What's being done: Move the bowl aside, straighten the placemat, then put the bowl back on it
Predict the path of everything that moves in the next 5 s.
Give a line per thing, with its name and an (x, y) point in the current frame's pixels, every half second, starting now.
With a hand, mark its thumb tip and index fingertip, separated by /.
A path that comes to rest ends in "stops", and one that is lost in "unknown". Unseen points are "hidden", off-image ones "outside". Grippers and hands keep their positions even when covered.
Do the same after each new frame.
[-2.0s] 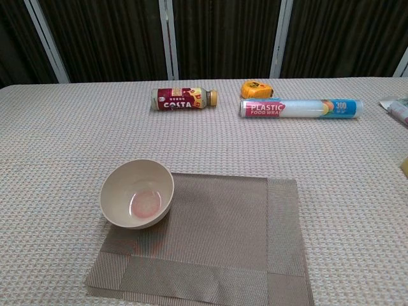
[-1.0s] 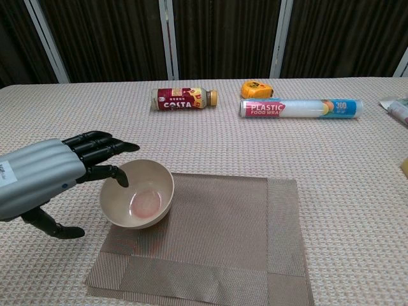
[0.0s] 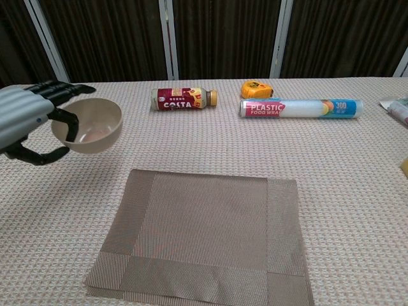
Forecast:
beige bowl: (87, 126) (9, 127) (2, 143) stops
left robot hand: (68, 149)/(69, 140) (0, 144)/(0, 135) (10, 166)/(12, 153) (53, 208)/(63, 191) (67, 265)/(78, 250) (80, 278)/(90, 266) (92, 279)/(101, 271) (98, 281)/(104, 277) (102, 282)/(106, 281) (111, 269)/(115, 268) (149, 169)/(152, 166)

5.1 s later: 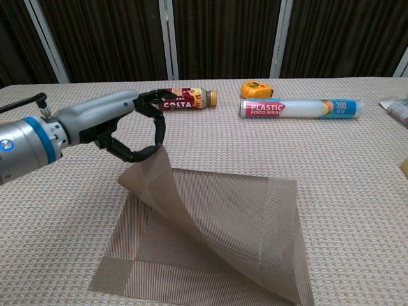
brown woven placemat: (207, 233) (212, 194) (193, 205) (190, 207) (190, 207) (190, 207) (190, 207) (190, 207) (189, 207) (192, 210) (222, 218)
left robot hand: (157, 148)/(159, 144) (152, 96)/(153, 93) (97, 98)/(99, 75) (60, 112)/(63, 59) outside outside outside outside outside outside outside
right robot hand: outside outside outside outside (401, 194)/(352, 127) (364, 259)/(279, 188) (328, 273)/(248, 209) (310, 277)/(234, 215) (300, 268)/(235, 213) (290, 251)/(265, 236) (328, 251)/(304, 237)

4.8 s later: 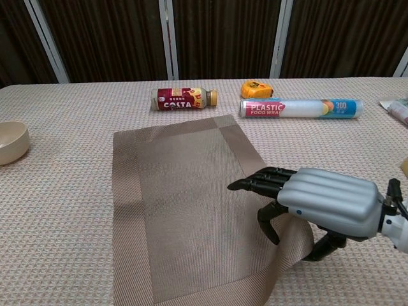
brown woven placemat: (201, 217) (254, 220) (294, 193) (284, 178) (283, 178) stops
left robot hand: outside outside outside outside outside (20, 162)/(51, 85) (69, 167)/(99, 114) (116, 186)/(146, 144) (133, 197)/(164, 158) (145, 195)/(174, 162) (152, 191)/(173, 172)
right robot hand: (300, 257)/(277, 243) (371, 242)/(343, 227) (381, 155)/(370, 152) (357, 125)/(340, 115) (374, 104)/(313, 59) outside outside outside outside outside outside

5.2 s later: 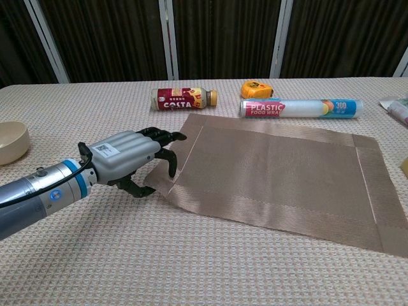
brown woven placemat: (281, 180) (283, 185) (278, 200) (260, 215) (227, 221) (205, 230) (195, 234) (189, 235) stops
left robot hand: (155, 189)/(172, 177) (174, 197)/(179, 194) (178, 230)/(184, 229) (139, 244)/(146, 245) (83, 236)/(93, 235) (50, 260)/(63, 258) (35, 273)/(49, 271) (20, 292)/(59, 266) (5, 256)/(60, 194) outside outside

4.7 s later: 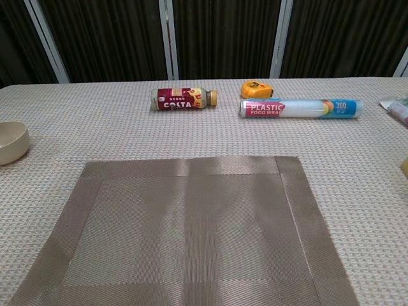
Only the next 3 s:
beige bowl: (2, 143) (3, 143) (6, 142) (41, 134) (124, 143) (193, 187) (171, 206)
left robot hand: outside outside outside (21, 130)/(24, 122) (90, 137)/(98, 132) (158, 180)/(174, 162) (133, 209)/(179, 128)

